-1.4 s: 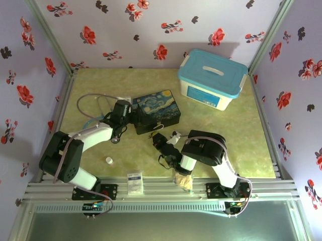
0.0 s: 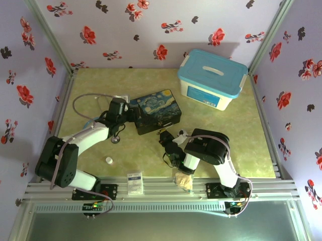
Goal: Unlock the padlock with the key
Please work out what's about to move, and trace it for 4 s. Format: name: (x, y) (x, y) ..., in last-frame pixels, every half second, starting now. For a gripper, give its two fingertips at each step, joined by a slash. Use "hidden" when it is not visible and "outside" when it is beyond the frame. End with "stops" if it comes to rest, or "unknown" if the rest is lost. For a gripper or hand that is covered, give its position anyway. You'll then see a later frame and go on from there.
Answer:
brass padlock with key: (163, 131) (172, 136) (178, 140) (188, 142) (194, 143) (197, 144) stops
robot's left gripper: (129, 111)/(137, 110) (126, 109)/(136, 108) (127, 113)/(136, 112) (127, 118)/(137, 117) (128, 119)/(138, 117) (118, 118)/(133, 116) (89, 121)/(107, 116) (82, 120)/(100, 117) (83, 116)/(100, 112)
robot's right gripper: (164, 130)/(165, 130) (172, 134)/(173, 135) (179, 140)/(179, 141) (188, 143)/(189, 144) (193, 144)/(198, 145) (196, 134)/(212, 139) (212, 113)/(229, 118) (224, 119)/(241, 124) (219, 112)/(236, 117)

